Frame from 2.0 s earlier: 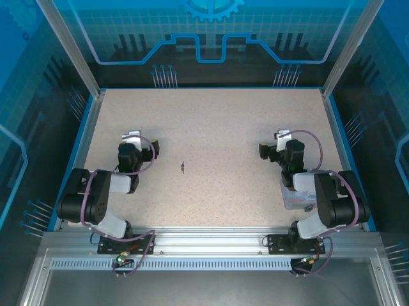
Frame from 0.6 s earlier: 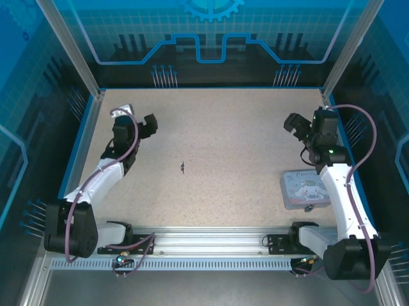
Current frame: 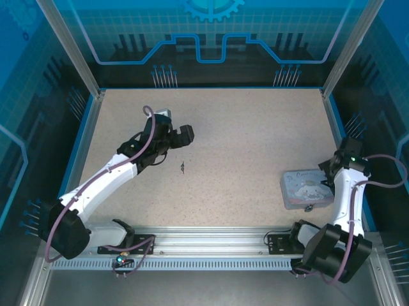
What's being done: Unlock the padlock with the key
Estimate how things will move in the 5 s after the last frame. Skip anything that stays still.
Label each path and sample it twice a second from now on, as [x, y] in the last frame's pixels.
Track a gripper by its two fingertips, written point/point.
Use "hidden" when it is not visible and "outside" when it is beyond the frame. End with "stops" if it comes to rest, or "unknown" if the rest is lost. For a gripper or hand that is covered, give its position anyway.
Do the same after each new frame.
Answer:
light blue cartoon tin box: [307, 189] [302, 186] [284, 182] [282, 180] [269, 177] [247, 168] [230, 162] [223, 160] [221, 159] stops
small metal padlock: [309, 208] [308, 204] [287, 200] [283, 198] [269, 195] [244, 186] [227, 179] [221, 176] stops
robot's left gripper: [166, 136]/[188, 131] [169, 137]/[191, 132] [173, 139]/[195, 135] [176, 138]/[198, 134] [179, 138]/[201, 134] [181, 143]/[202, 138] [184, 155]/[205, 150] [193, 157]/[211, 149] [196, 159]/[213, 150] [197, 158]/[214, 148] [182, 147]/[201, 139]
robot's right gripper: [328, 172]/[340, 195] [314, 170]/[325, 192] [261, 159]/[278, 175] [295, 150]/[309, 170] [292, 167]/[305, 187] [250, 165]/[266, 181] [240, 152]/[256, 167] [230, 143]/[243, 159] [228, 141]/[241, 159] [228, 141]/[240, 159] [237, 134]/[252, 150]

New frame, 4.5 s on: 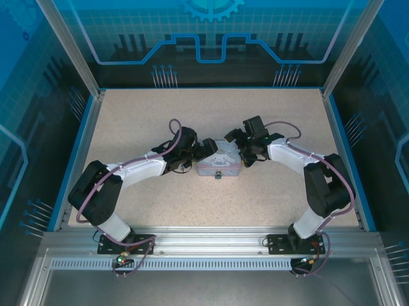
small metal keys on a ring: [183, 168] [183, 168] [183, 168] [183, 168] [183, 168] [183, 168] [181, 166] hidden hidden hidden [211, 155]
robot's left gripper: [197, 158]/[214, 148] [180, 146]/[199, 138] [165, 155]/[187, 153] [169, 164]/[188, 164] [173, 168]/[185, 169] [178, 168]/[185, 168] [182, 164]/[182, 164] [188, 150]/[189, 150] [204, 146]/[204, 146] [210, 149]/[210, 149] [209, 149]/[209, 149]
robot's right gripper: [228, 141]/[240, 158] [238, 134]/[253, 149] [247, 138]/[267, 146] [245, 151]/[266, 157] [223, 165]/[241, 167] [219, 166]/[236, 168] [215, 168]/[233, 169] [215, 162]/[231, 162] [215, 155]/[224, 155] [213, 153]/[221, 153] [212, 152]/[219, 152]

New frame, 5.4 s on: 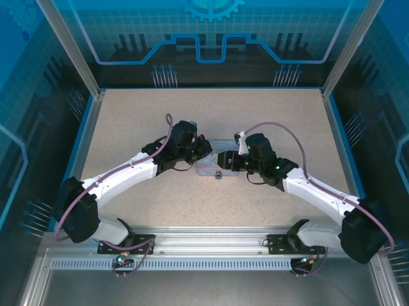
small metal keys on a ring: [212, 155] [213, 154] [213, 154] [213, 154] [216, 154] [221, 148] [217, 148] [212, 148] [212, 150] [214, 153] [216, 152]
robot's left gripper: [210, 149]/[210, 149] [211, 149]/[211, 149] [212, 148]/[212, 148] [212, 149]/[212, 148] [213, 149]/[215, 147] [202, 150]/[217, 140] [206, 154]/[216, 137] [211, 154]/[215, 132] [217, 152]/[219, 131] [219, 147]/[219, 133] [218, 146]/[219, 134]
robot's right gripper: [218, 158]/[226, 158] [215, 158]/[223, 158] [212, 155]/[218, 155] [213, 154]/[215, 154] [217, 152]/[217, 152] [224, 146]/[224, 146] [223, 148]/[223, 148] [217, 147]/[217, 147] [212, 147]/[212, 147] [215, 152]/[215, 152] [218, 151]/[218, 151]

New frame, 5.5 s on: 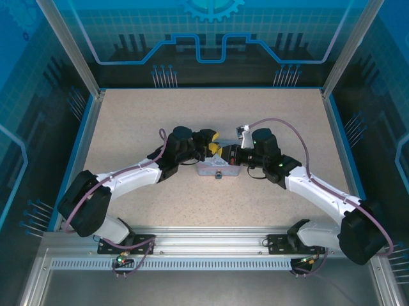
small metal keys on a ring: [217, 152] [217, 150] [215, 148] [214, 146] [214, 145] [216, 146] [212, 148] [210, 135] [212, 134] stops
robot's left gripper: [218, 143]/[218, 135] [217, 147]/[218, 133] [216, 151]/[217, 134] [217, 147]/[218, 136] [218, 144]/[218, 137] [217, 141]/[218, 140] [213, 141]/[213, 141] [210, 128]/[210, 128] stops
robot's right gripper: [220, 152]/[220, 152] [221, 151]/[221, 151] [219, 146]/[219, 146] [215, 147]/[215, 147] [216, 147]/[216, 147] [217, 149]/[217, 149] [223, 150]/[231, 152] [226, 143]/[232, 148] [219, 135]/[221, 139] [214, 132]/[215, 135] [216, 130]/[217, 133]

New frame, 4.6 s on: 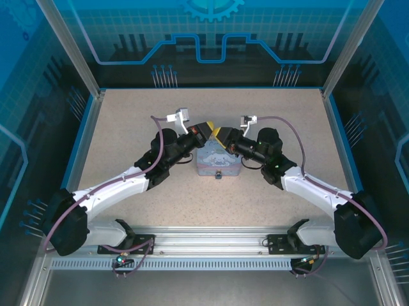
small metal keys on a ring: [212, 133] [213, 133] [214, 134] [214, 134] [215, 135] [217, 136] [219, 138] [217, 139] [214, 141] [213, 142] [212, 144]
robot's left gripper: [212, 124]/[212, 124] [213, 126]/[213, 126] [213, 126]/[213, 126] [213, 126]/[213, 126] [214, 126]/[214, 126] [211, 127]/[215, 125] [192, 122]/[203, 115] [205, 130]/[211, 127] [212, 132]/[214, 130] [214, 131]/[214, 131] [208, 134]/[208, 134]
robot's right gripper: [214, 132]/[215, 135] [216, 130]/[217, 132] [216, 130]/[217, 132] [216, 132]/[216, 134] [214, 132]/[215, 133] [214, 132]/[214, 132] [221, 135]/[221, 135] [219, 138]/[219, 138] [216, 138]/[216, 138] [215, 139]/[215, 139] [222, 129]/[228, 139]

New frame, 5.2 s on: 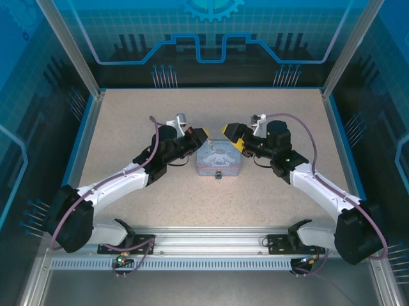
small metal keys on a ring: [211, 145] [207, 137] [209, 133] [209, 130] [208, 127] [209, 128] stops
robot's left gripper: [208, 133]/[208, 133] [204, 127]/[204, 127] [205, 123]/[205, 123] [205, 118]/[206, 118] [204, 118]/[204, 118] [204, 119]/[204, 119] [205, 119]/[205, 119] [205, 118]/[205, 118] [204, 118]/[204, 118] [203, 123]/[206, 116] [197, 122]/[201, 116]
robot's right gripper: [223, 130]/[231, 140] [232, 124]/[248, 133] [243, 132]/[261, 142] [228, 131]/[237, 142] [217, 125]/[220, 131] [212, 118]/[214, 124] [210, 119]/[211, 124] [210, 123]/[210, 126] [210, 124]/[210, 125] [211, 125]/[211, 125] [212, 128]/[212, 128]

